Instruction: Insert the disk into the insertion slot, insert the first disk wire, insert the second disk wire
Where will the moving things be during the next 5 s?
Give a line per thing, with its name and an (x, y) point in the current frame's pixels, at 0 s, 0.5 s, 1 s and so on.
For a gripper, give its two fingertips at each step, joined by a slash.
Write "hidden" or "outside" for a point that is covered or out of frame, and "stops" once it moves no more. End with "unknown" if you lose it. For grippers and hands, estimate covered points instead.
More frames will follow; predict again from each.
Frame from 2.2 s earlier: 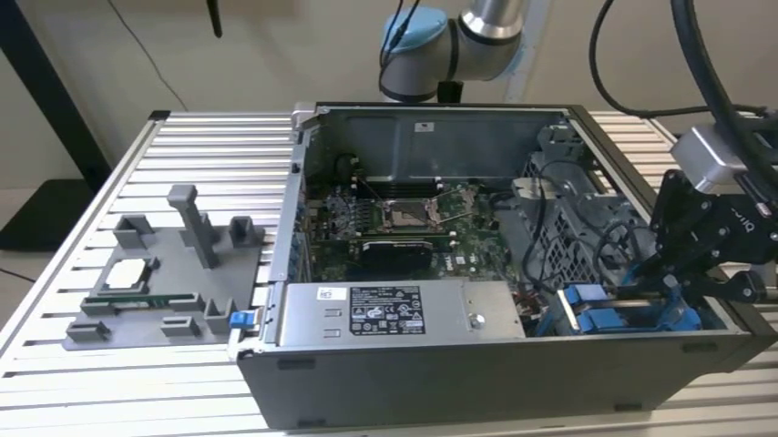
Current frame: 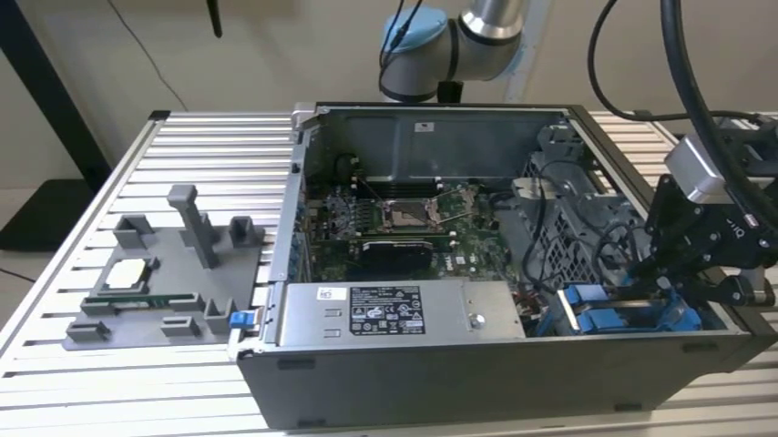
gripper: (643, 281)/(643, 281) (645, 279)/(645, 279) (645, 278)/(645, 278) (645, 280)/(645, 280) (644, 281)/(644, 281) (643, 282)/(643, 282) (640, 285)/(640, 285) (638, 232)/(679, 311) (645, 223)/(687, 302) (651, 213)/(696, 293) (652, 206)/(697, 285)

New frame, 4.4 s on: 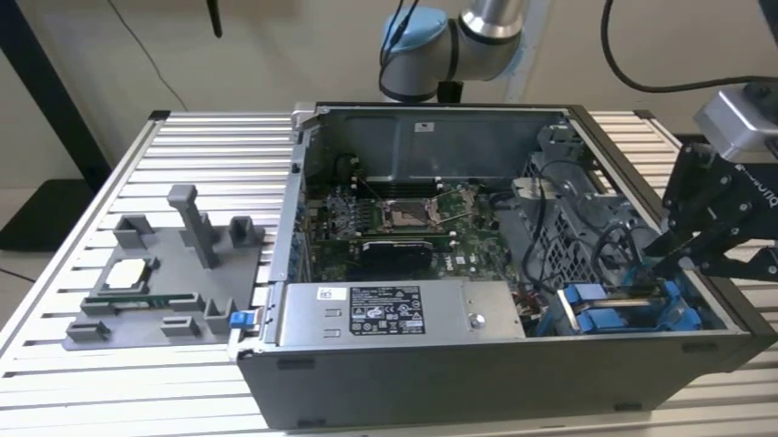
gripper: (649, 217)/(693, 296) (652, 208)/(697, 287) (652, 198)/(697, 276) (657, 193)/(702, 269) (661, 193)/(707, 267) (665, 192)/(712, 266) (663, 197)/(709, 270) (673, 240)/(673, 240) (677, 236)/(677, 236) (679, 225)/(679, 225) (659, 227)/(659, 227)

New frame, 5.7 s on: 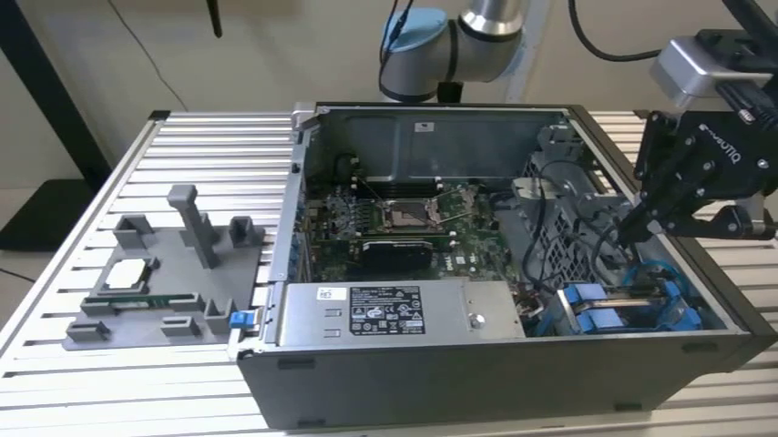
gripper: (633, 232)/(633, 232) (633, 233)/(633, 233) (633, 233)/(633, 233) (633, 233)/(633, 233) (635, 236)/(635, 236) (637, 239)/(637, 239) (640, 243)/(640, 243) (640, 245)/(640, 245) (636, 248)/(636, 248) (632, 251)/(632, 251) (632, 254)/(632, 254)

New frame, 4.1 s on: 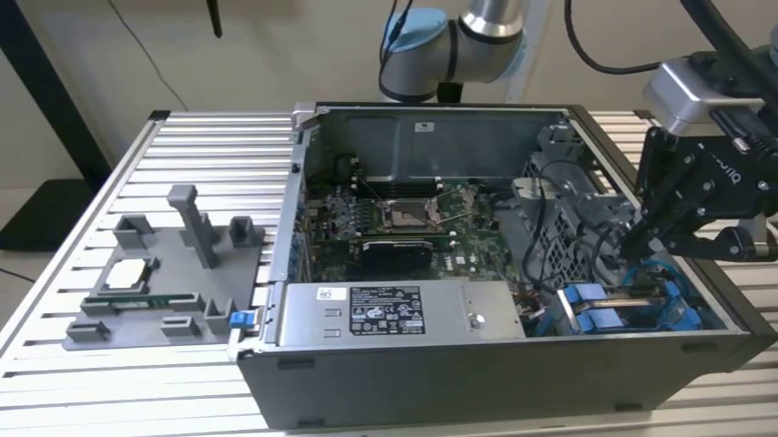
gripper: (635, 248)/(635, 248) (632, 252)/(632, 252) (632, 255)/(632, 255) (634, 257)/(634, 257) (636, 260)/(636, 260) (637, 261)/(637, 261) (637, 263)/(637, 263) (637, 265)/(637, 265) stops

